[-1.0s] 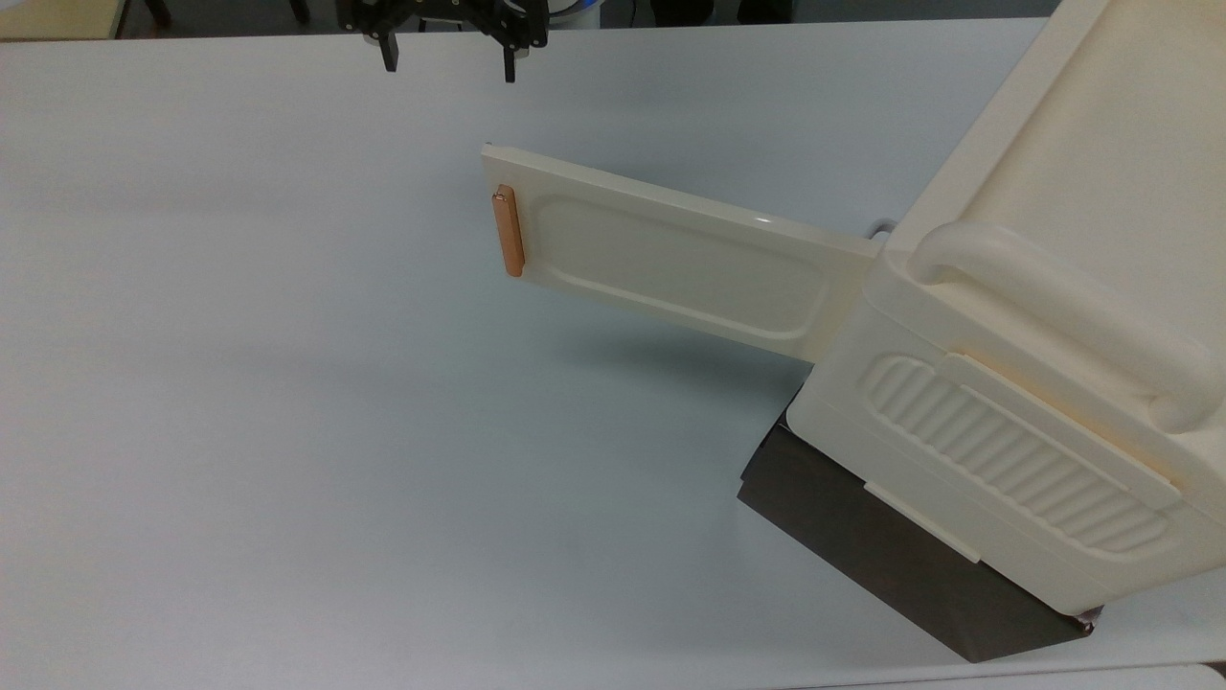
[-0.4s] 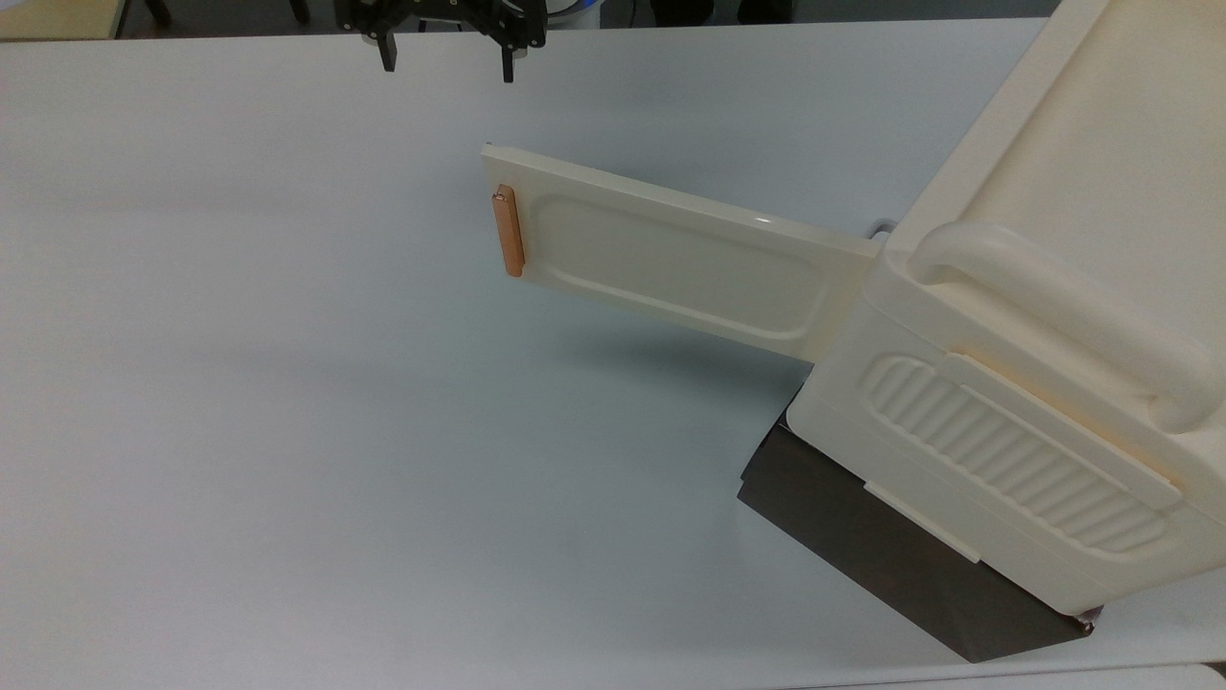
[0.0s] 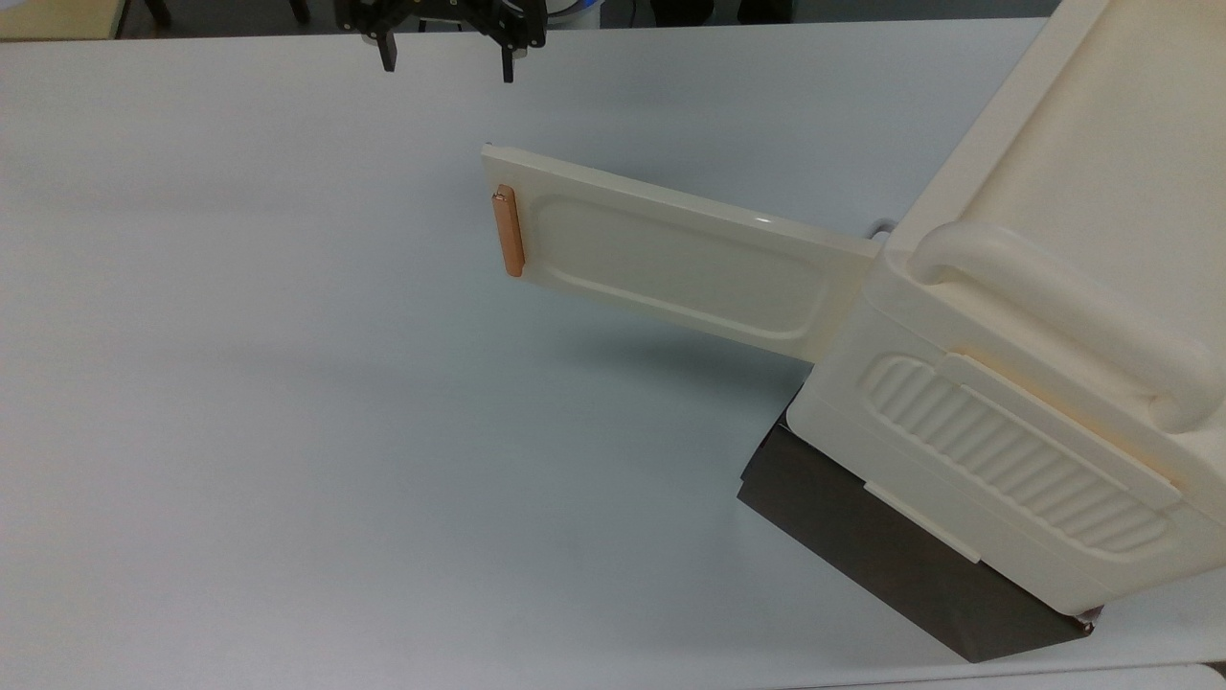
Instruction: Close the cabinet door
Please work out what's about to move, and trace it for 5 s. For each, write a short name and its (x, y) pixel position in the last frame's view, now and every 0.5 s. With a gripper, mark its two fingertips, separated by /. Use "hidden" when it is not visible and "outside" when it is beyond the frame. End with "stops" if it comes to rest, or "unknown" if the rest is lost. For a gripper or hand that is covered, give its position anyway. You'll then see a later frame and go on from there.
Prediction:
cream cabinet door with orange handle: (672, 255) (672, 255) (672, 255) (672, 255) (672, 255) (673, 254) (708, 218) (774, 180) (861, 154) (895, 157) (946, 178)
gripper: (398, 64)/(506, 74) (406, 69)/(498, 77) (447, 79)/(448, 80) (421, 91)/(422, 91) (428, 123)/(429, 123) (513, 213)/(514, 214) (586, 189)/(587, 189) (703, 124)/(704, 124) (833, 37)/(835, 36) (896, 53)/(897, 53) (968, 77)/(969, 77)

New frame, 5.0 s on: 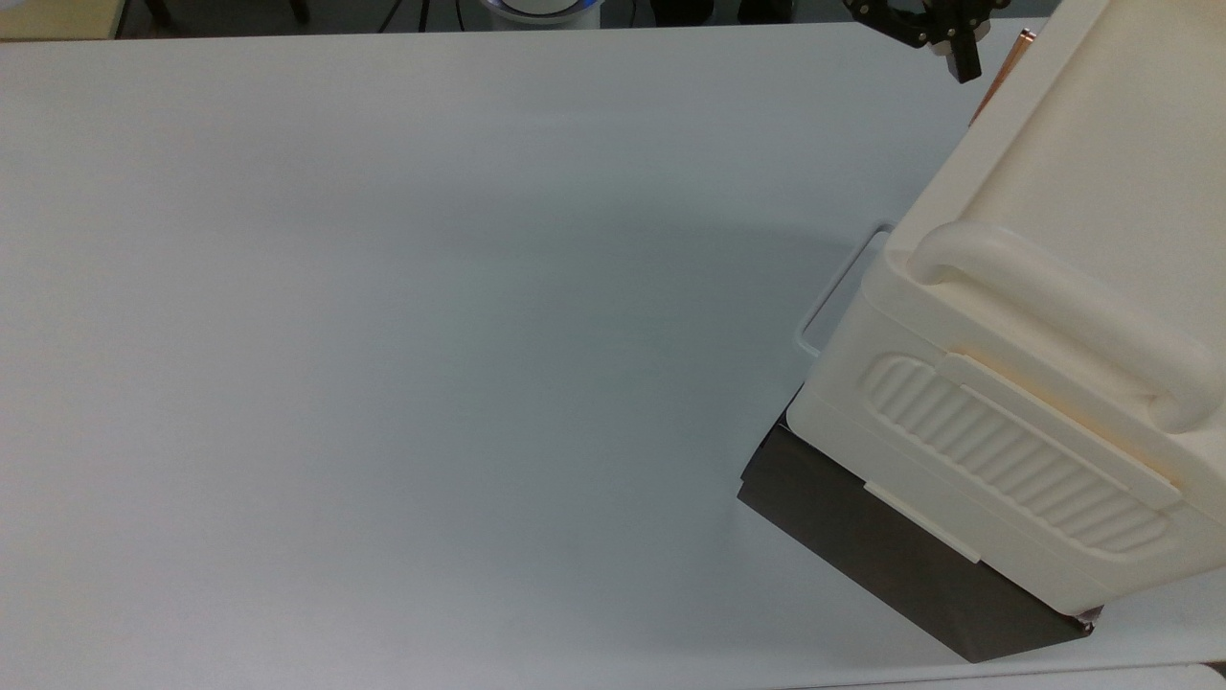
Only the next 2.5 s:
gripper: (970, 76)/(971, 75) (964, 105)/(965, 104) (978, 126)/(978, 125) (768, 174)/(769, 174) (511, 115)/(512, 115) (442, 75)/(471, 80)

